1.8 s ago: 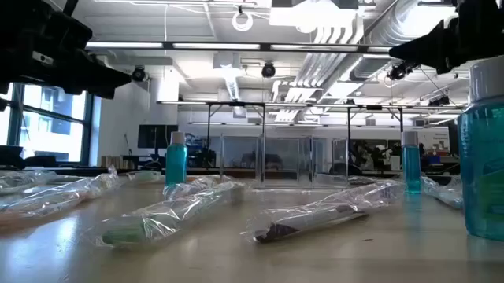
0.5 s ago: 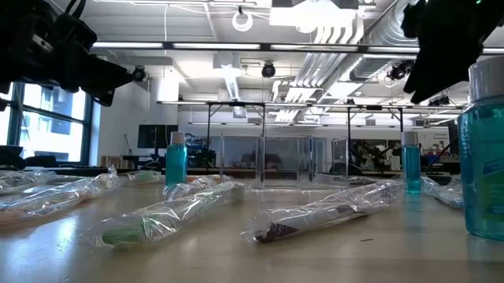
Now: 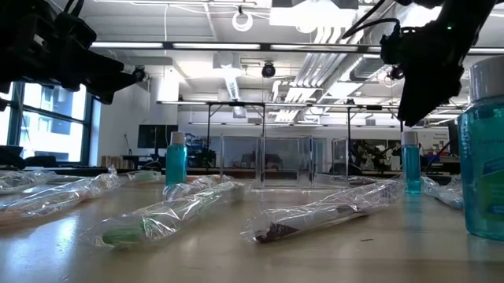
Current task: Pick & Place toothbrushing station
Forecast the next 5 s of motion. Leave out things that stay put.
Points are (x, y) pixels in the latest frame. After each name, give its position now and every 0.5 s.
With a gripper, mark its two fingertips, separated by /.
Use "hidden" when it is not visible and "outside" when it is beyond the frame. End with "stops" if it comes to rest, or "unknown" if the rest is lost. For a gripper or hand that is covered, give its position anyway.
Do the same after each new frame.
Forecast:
small blue mouthwash bottle: (411, 164) (411, 164) (415, 164) (419, 164) (417, 156) (387, 118) (327, 78) (295, 89) (291, 127) (310, 141) (315, 145)
clear plastic organizer: (284, 162) (284, 162) (284, 162) (284, 162) (284, 162) (284, 162) (284, 162) (284, 162) (284, 162) (301, 162) (305, 162)
robot's right gripper: (398, 122)/(405, 128) (399, 150)/(408, 150) (402, 153)/(407, 153) (404, 153)/(407, 153) (402, 149)/(403, 149) (374, 95)/(375, 97) (316, 30)/(317, 35) (281, 75)/(282, 78) (283, 111)/(285, 112) (299, 129)/(301, 129) (304, 131)/(305, 132)

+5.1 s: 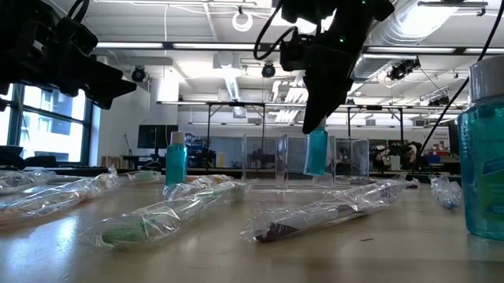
small blue mouthwash bottle: (317, 146) (316, 158) stops
robot's right gripper: (304, 134)/(305, 135) (304, 145)/(305, 146) (300, 146)/(302, 147) (299, 133)/(303, 137) (316, 78)/(318, 88) (392, 63)/(391, 76) (477, 97)/(471, 107) (410, 114)/(412, 116) (372, 126)/(376, 125) (373, 157)/(374, 154) (367, 178)/(368, 175)

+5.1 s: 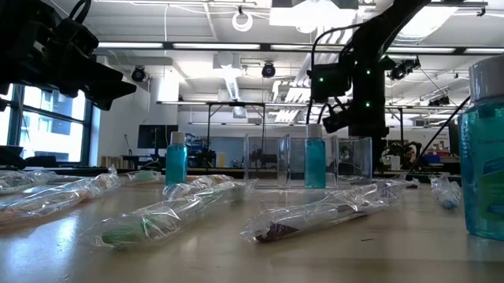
wrapped dark purple toothbrush: (370, 182) (370, 182) (371, 182) (373, 180) (377, 177) (382, 157) (373, 107) (333, 55) (290, 34) (281, 26) (274, 32)
robot's left gripper: (133, 95)/(120, 83) (133, 95)/(120, 84) (133, 95)/(120, 83) (133, 95)/(120, 83) (133, 95)/(120, 83) (134, 95)/(121, 84) (134, 94)/(121, 81) (134, 39)/(116, 23) (141, 1)/outside outside outside
robot's right gripper: (366, 180)/(367, 176) (364, 180)/(366, 177) (364, 182)/(365, 179) (370, 193)/(372, 191) (374, 188)/(374, 188) (380, 165)/(380, 165) (380, 109)/(380, 109) (322, 40)/(322, 41) (283, 30)/(283, 30) (272, 20)/(272, 20) (268, 20)/(268, 20)

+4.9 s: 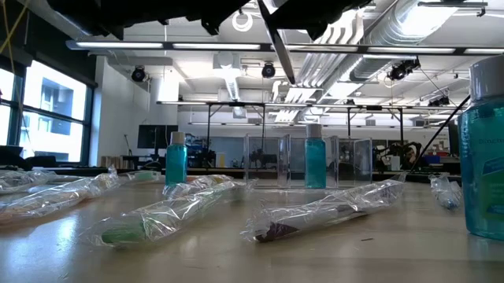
wrapped dark purple toothbrush: (275, 34) (269, 23) (264, 31) (260, 39) (261, 42) (261, 46) (261, 54) (262, 74) (266, 102) (270, 117) (272, 127)
robot's left gripper: outside outside (258, 1)/outside (258, 4)/outside (258, 4)/(258, 3) (258, 7)/(258, 7) (269, 21)/(269, 20) (270, 57)/(270, 57) (275, 83)/(275, 83) (277, 96)/(277, 96) (280, 107)/(281, 106)
robot's right gripper: (268, 21)/(268, 21) (264, 10)/(264, 10) (259, 23)/(259, 24) (256, 32)/(256, 32) (256, 33)/(256, 33) (268, 39)/(271, 44) (307, 51)/(310, 54) (316, 43)/(318, 49) (316, 43)/(318, 49) (317, 56)/(319, 60) (316, 53)/(318, 57)

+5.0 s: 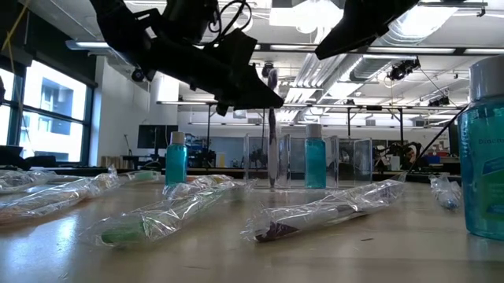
wrapped dark purple toothbrush: (272, 127) (268, 128) (263, 129) (258, 130) (260, 130) (261, 130) (256, 130) (247, 130) stops
robot's left gripper: (280, 107)/(281, 106) (279, 108)/(281, 106) (281, 107)/(284, 104) (277, 111)/(285, 102) (285, 97)/(294, 89) (285, 104)/(294, 98) (281, 92)/(290, 87) (262, 41)/(270, 33) (189, 69)/(190, 64) (181, 111)/(181, 109) (177, 126)/(178, 124)

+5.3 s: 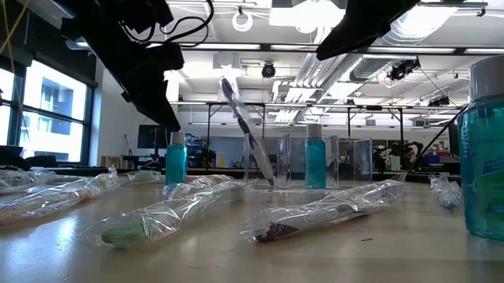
small blue mouthwash bottle: (176, 163) (178, 163) (178, 163) (180, 156) (184, 139) (225, 105) (265, 71) (291, 69) (294, 103) (295, 117) (296, 130)
robot's left gripper: (177, 131)/(179, 130) (180, 143)/(182, 144) (180, 143)/(181, 145) (180, 143)/(181, 144) (187, 120)/(189, 120) (215, 41)/(218, 40) (260, 27)/(262, 22) (285, 67)/(288, 62) (289, 94)/(292, 90) (289, 105)/(292, 101) (289, 115)/(292, 112)
robot's right gripper: (317, 53)/(318, 58) (317, 53)/(318, 58) (317, 53)/(318, 58) (317, 53)/(318, 58) (317, 53)/(318, 58) (316, 52)/(317, 57) (326, 40)/(332, 41) (340, 30)/(346, 32) stops

